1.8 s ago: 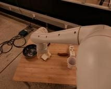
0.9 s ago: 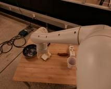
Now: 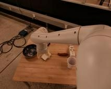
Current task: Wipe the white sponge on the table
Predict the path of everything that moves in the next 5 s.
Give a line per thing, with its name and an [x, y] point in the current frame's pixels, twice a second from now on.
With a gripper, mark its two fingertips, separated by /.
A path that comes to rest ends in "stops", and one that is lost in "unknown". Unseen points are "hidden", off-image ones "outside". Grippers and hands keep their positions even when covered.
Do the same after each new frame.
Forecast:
robot's right gripper: [39, 58]/[50, 57] [39, 58]/[50, 57] [39, 58]/[50, 57] [40, 58]/[51, 56] [39, 60]/[48, 57] [40, 59]/[48, 56] [40, 58]/[48, 55] [41, 58]/[49, 55] [40, 58]/[48, 55] [41, 59]/[48, 55] [43, 58]/[46, 57]

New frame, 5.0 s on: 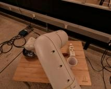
white sponge: hidden hidden hidden [51, 65] [52, 67] [49, 65] [45, 64] [44, 66] [44, 71] [47, 73] [50, 70]
robot's right gripper: [43, 58]/[46, 57] [44, 58]/[45, 58] [45, 61]/[46, 61] [48, 66]/[48, 66] [52, 67]/[53, 67] [52, 63]/[53, 63] [44, 62]/[45, 62] [37, 67]/[38, 66] [37, 72]/[38, 72] [43, 73]/[44, 73] [48, 70]/[48, 70]

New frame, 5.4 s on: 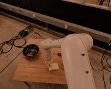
white sponge: [53, 67] [50, 64] [47, 64] [43, 67] [45, 72] [51, 72] [55, 68] [53, 63] [47, 62] [41, 67] [41, 73]
robot's right gripper: [50, 67]/[51, 67] [48, 63]/[49, 63] [42, 63]/[43, 63] [39, 67]/[40, 67] [41, 72]/[42, 72] [47, 72]/[48, 72] [52, 68]/[52, 68] [50, 63]/[50, 63] [43, 62]/[44, 62] [37, 68]/[38, 67] [37, 76]/[38, 76]

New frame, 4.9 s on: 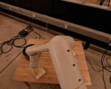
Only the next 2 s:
white sponge: [40, 73] [44, 72] [48, 69] [49, 66] [51, 64]
robot's right gripper: [36, 75]/[37, 75] [44, 76]/[45, 75] [49, 70]/[49, 70] [48, 66]/[49, 66] [48, 65]/[49, 65]

